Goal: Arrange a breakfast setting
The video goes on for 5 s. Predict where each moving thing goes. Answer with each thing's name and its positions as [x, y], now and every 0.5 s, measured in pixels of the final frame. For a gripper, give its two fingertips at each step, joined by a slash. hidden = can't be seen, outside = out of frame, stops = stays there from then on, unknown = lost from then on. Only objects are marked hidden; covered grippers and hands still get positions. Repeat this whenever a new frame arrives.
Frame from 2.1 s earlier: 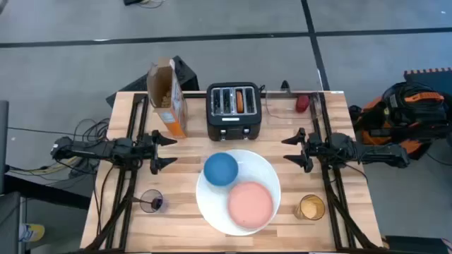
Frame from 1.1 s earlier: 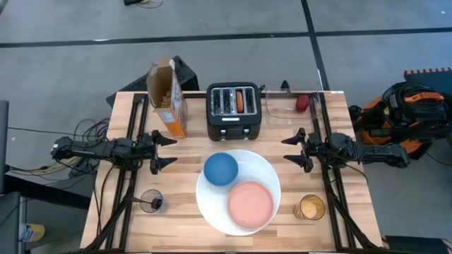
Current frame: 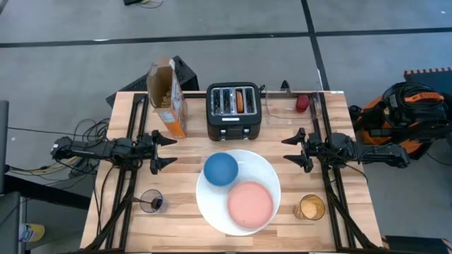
robot's left gripper: [177, 142]/[177, 158] [176, 140]/[178, 155] [172, 136]/[176, 148] [159, 135]/[168, 140] [165, 139]/[177, 139] [165, 137]/[178, 139] [168, 132]/[183, 135] [168, 128]/[184, 130] [167, 124]/[184, 126] [164, 121]/[181, 121] [163, 119]/[180, 118]

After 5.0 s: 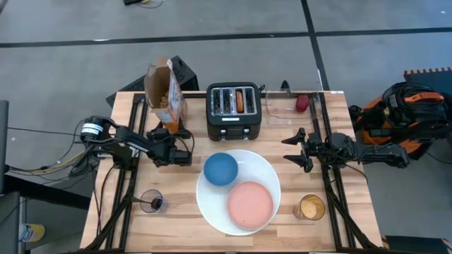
orange cereal box: [167, 99] [166, 99] [163, 99] [165, 98] [171, 97] [174, 97] [175, 96] [174, 93] [178, 94] [179, 101] [179, 109]
cereal pieces: [166, 101] hidden hidden hidden [170, 97] [174, 96] [174, 97] [171, 95] hidden hidden hidden
robot's left gripper: [163, 119]/[180, 118] [162, 117]/[179, 115] [161, 116]/[177, 113] [163, 115]/[176, 114] [171, 113]/[183, 114] [172, 114]/[184, 114] [172, 113]/[182, 113] [169, 111]/[180, 113] [167, 107]/[176, 111] [167, 110]/[174, 118] [161, 113]/[166, 123]

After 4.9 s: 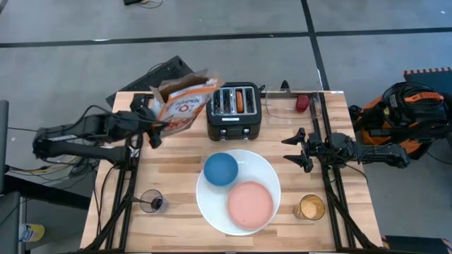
orange cereal box: [181, 107] [171, 118] [168, 138] [169, 139] [171, 140] [173, 141] [175, 142] [177, 144] stops
robot's left gripper: [163, 111]/[169, 122] [150, 119]/[153, 130] [150, 135]/[148, 147] [153, 135]/[150, 146] [159, 130]/[154, 141] [164, 131]/[158, 141] [167, 129]/[161, 138] [171, 132]/[164, 139] [173, 130]/[166, 137] stops

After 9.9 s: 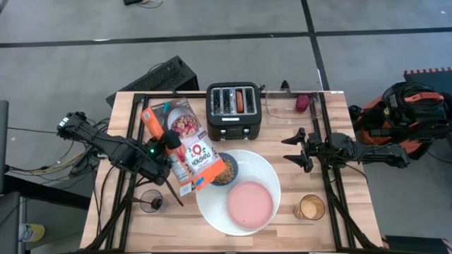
orange cereal box: [182, 144] [183, 143] [183, 143] [184, 141] [182, 134] [179, 125] [177, 116] [164, 92] [164, 93] [169, 98] [173, 103]
robot's left gripper: [178, 133]/[170, 137] [178, 132]/[170, 136] [179, 131]/[171, 135] [179, 131]/[171, 136] [172, 130]/[166, 137] [167, 128]/[164, 138] [160, 115]/[165, 127] [152, 105]/[163, 110] [159, 110]/[170, 112] [165, 114]/[175, 116] [170, 120]/[181, 121]

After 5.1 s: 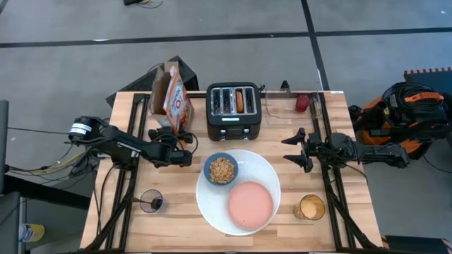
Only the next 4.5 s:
dark wooden spoon: [147, 202] [147, 202] [147, 202] [147, 202] [147, 202] [147, 202] [147, 201] [145, 195] [149, 186] [162, 189]
robot's left gripper: [170, 120]/[182, 121] [173, 121]/[188, 123] [173, 122]/[190, 123] [171, 122]/[188, 126] [169, 126]/[182, 137] [176, 144]/[179, 162] [178, 160]/[173, 180] [179, 158]/[176, 179] [178, 158]/[174, 179] [177, 162]/[171, 183]

